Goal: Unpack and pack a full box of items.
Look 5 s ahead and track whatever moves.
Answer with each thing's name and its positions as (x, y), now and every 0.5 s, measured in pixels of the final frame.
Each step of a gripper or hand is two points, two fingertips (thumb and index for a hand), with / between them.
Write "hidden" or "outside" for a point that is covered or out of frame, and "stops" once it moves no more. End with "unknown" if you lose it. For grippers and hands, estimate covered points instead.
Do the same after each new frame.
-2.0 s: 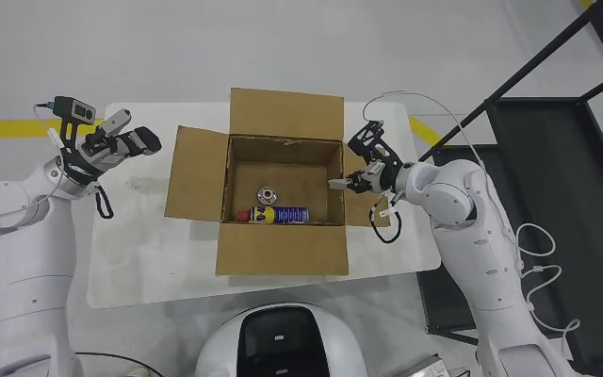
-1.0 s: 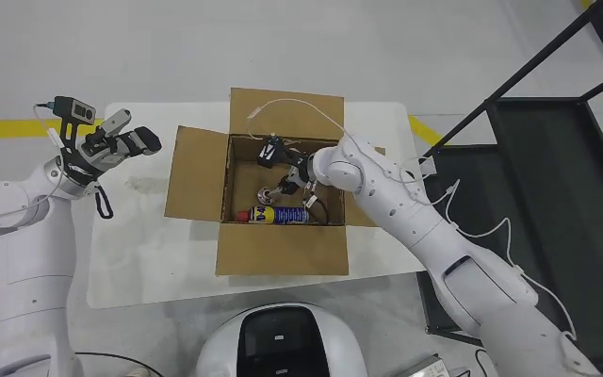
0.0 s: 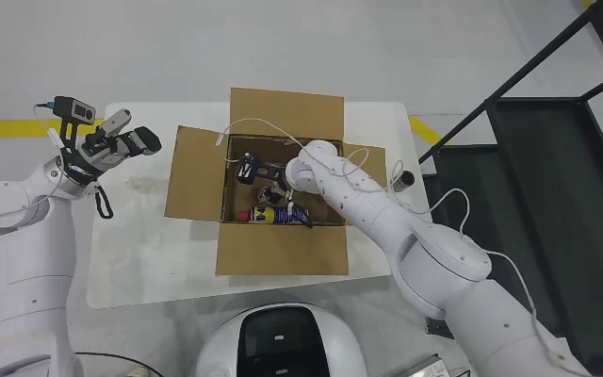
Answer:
round metal flange: (267, 195) (267, 192) (267, 189) (269, 179) (280, 180) (291, 181) (298, 182) (330, 160) (400, 185) (410, 199) (399, 209)
robot's right gripper: (260, 208)/(272, 173) (261, 202)/(266, 186) (262, 194)/(264, 189) (263, 183)/(264, 181) (270, 177)/(270, 174) (293, 186)/(294, 183) (293, 185)/(294, 182) (327, 166)/(329, 163) (405, 185)/(407, 183) (406, 196)/(408, 195) (404, 198)/(405, 197)

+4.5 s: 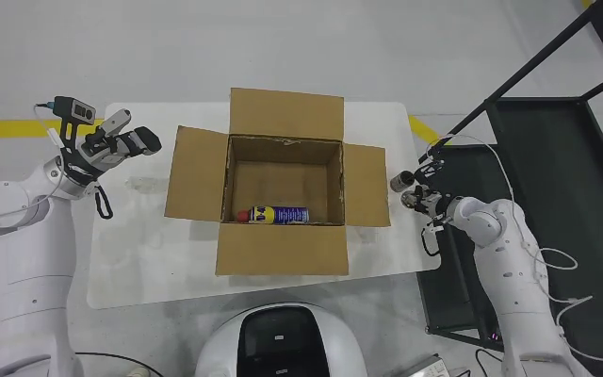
round metal flange: (410, 199) (399, 209) (389, 219) (384, 223) (380, 230) (376, 227) (381, 227) (383, 228) (382, 232) hidden hidden
robot's left gripper: (160, 133)/(124, 113) (160, 133)/(124, 113) (160, 133)/(124, 113) (160, 133)/(124, 113) (160, 133)/(124, 113) (160, 133)/(124, 113) (160, 133)/(124, 113) (147, 128)/(110, 104) (141, 126)/(103, 102) stops
robot's right gripper: (406, 196)/(408, 195) (404, 198)/(405, 197) (399, 198)/(433, 177) (364, 212)/(389, 166) (331, 217)/(349, 166) (307, 227)/(317, 174) (276, 211)/(288, 161) (274, 214)/(283, 163) (269, 223)/(272, 176) (269, 226)/(272, 181) (269, 214)/(276, 170)

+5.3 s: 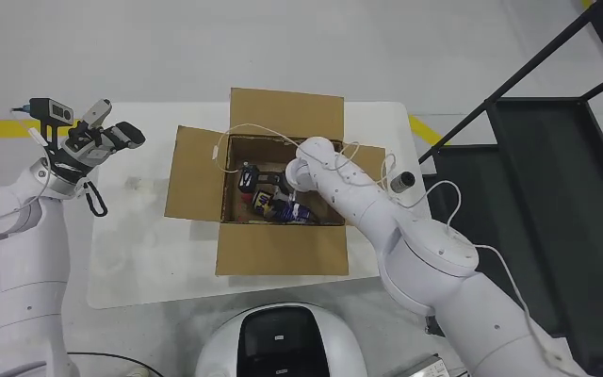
blue WD-40 spray can: (277, 207) (275, 197) (277, 181) (285, 171) (309, 169) (352, 158) (422, 181) (436, 187) (439, 202) (437, 215) (425, 221)
robot's right gripper: (265, 219)/(274, 183) (260, 206)/(265, 187) (260, 192)/(263, 173) (278, 186)/(282, 160) (310, 181)/(319, 152) (326, 170)/(337, 143) (426, 183)/(445, 170) (426, 186)/(445, 174) (443, 194)/(461, 188) (430, 210)/(449, 206) (415, 216)/(433, 212)

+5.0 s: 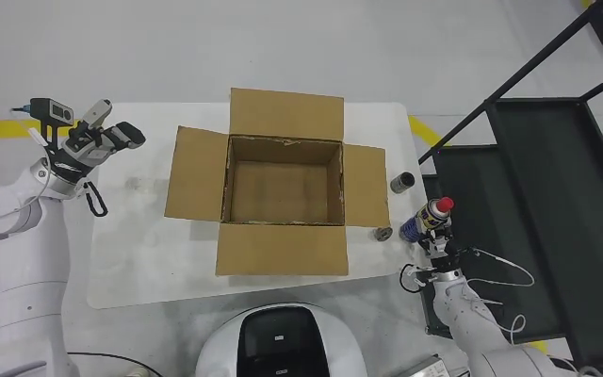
blue WD-40 spray can: (425, 221) (425, 230) (425, 230) (427, 228) (435, 216) (423, 200) (414, 199) (379, 192) (328, 187) (297, 195) (277, 207)
robot's right gripper: (415, 216)/(433, 212) (406, 238)/(445, 224) (411, 242)/(450, 228) (406, 231)/(437, 221) (422, 216)/(440, 207) (395, 200)/(418, 184) (389, 204)/(409, 188) (372, 197)/(393, 176) (306, 208)/(314, 180) (303, 212)/(310, 188) (289, 222)/(308, 165)

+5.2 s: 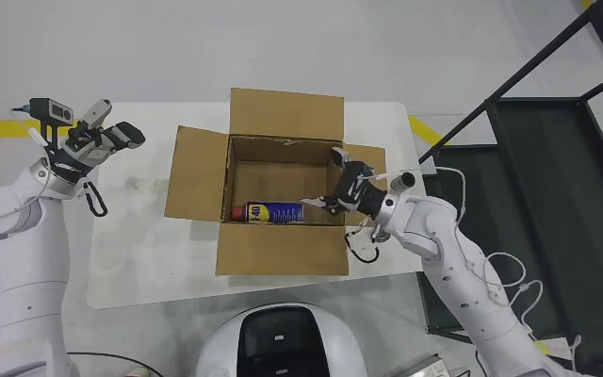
round metal flange: (382, 233) (384, 232) (384, 233) (381, 235) (383, 234) (393, 222) (398, 200) (377, 180) (329, 183) (295, 186) (265, 189)
robot's right gripper: (300, 206)/(329, 150) (380, 214)/(419, 180) (384, 216)/(422, 184) (376, 238)/(408, 212) (367, 245)/(397, 218) (379, 230)/(389, 222) (405, 194)/(418, 187) (344, 182)/(356, 168) (306, 191)/(316, 177) (306, 191)/(316, 176) (255, 192)/(262, 177)

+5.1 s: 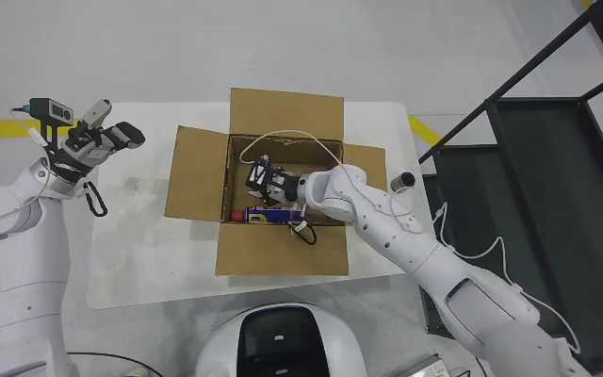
gray metal tube: (402, 182) (402, 182) (402, 182) hidden hidden hidden (401, 178) (397, 160) (393, 142) (359, 147) (320, 163)
robot's right gripper: (248, 194)/(254, 178) (244, 193)/(262, 158) (258, 207)/(275, 154) (328, 177)/(362, 138) (329, 176)/(365, 139) (403, 158)/(447, 146) (388, 186)/(425, 173) (387, 180)/(411, 174) (407, 140)/(420, 136) (325, 160)/(336, 147) (319, 163)/(329, 150)

